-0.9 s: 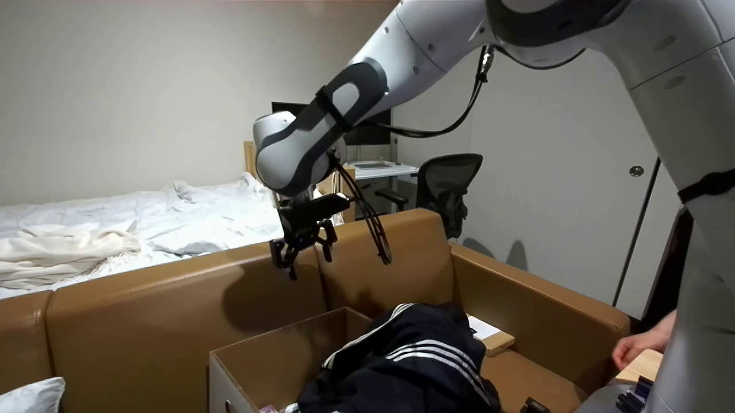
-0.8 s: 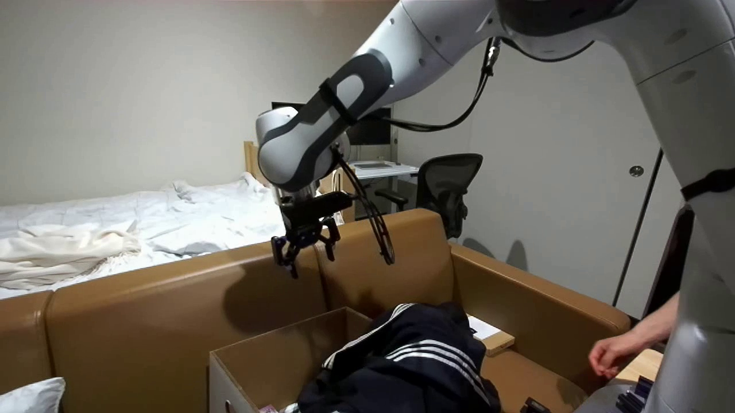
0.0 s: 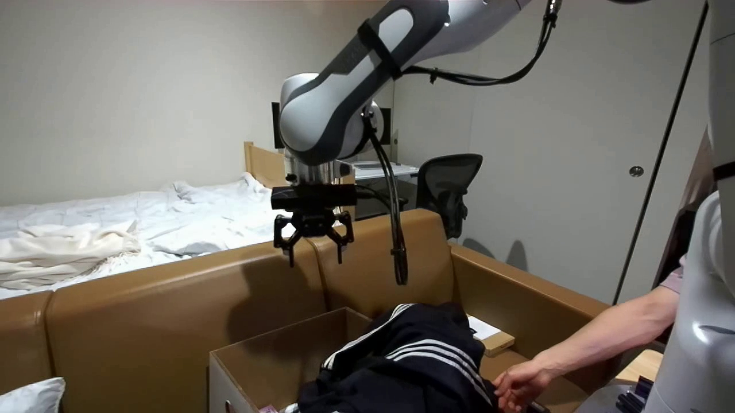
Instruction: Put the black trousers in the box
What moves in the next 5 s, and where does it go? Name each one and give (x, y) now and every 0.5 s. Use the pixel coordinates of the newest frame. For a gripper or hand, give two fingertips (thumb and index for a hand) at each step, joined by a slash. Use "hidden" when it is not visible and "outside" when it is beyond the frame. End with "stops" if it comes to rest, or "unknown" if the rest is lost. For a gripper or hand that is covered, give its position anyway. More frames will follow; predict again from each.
black trousers with white stripes: (408, 367) (421, 364) (430, 357) (431, 342) stops
human hand: (491, 383)/(496, 394) (512, 320)/(517, 327) (512, 270)/(518, 275) (489, 228)/(490, 237) (469, 221)/(474, 233) (467, 221)/(472, 234) (471, 222)/(474, 236) (475, 223)/(477, 238) (471, 224)/(478, 239) (471, 225)/(478, 239) (469, 223)/(471, 237)
gripper: (338, 261)/(295, 265) (343, 258)/(301, 256) (377, 269)/(338, 263) (405, 281)/(368, 271) (424, 288)/(387, 275) (450, 293)/(414, 276) (460, 288)/(424, 270) (458, 291)/(421, 273) (450, 300)/(416, 286) (447, 311)/(417, 301) (432, 313)/(413, 307)

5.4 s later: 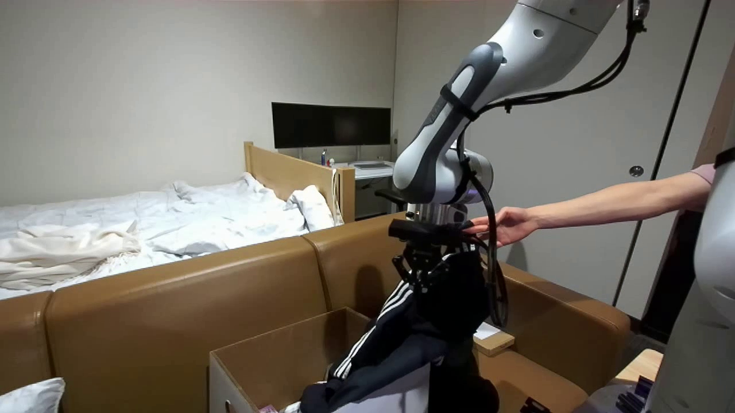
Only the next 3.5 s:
black trousers with white stripes: (427, 338) (403, 330) (369, 336) (353, 346) (357, 351) (361, 356) stops
human hand: (465, 223)/(462, 232) (514, 241)/(504, 249) (613, 286)/(598, 289) outside outside outside outside outside
gripper: (418, 301)/(415, 301) (373, 252)/(371, 252) (286, 246)/(284, 247) (267, 280)/(266, 280) (279, 314)/(278, 314) (293, 332)/(282, 335) (327, 317)/(297, 326) (375, 288)/(338, 307)

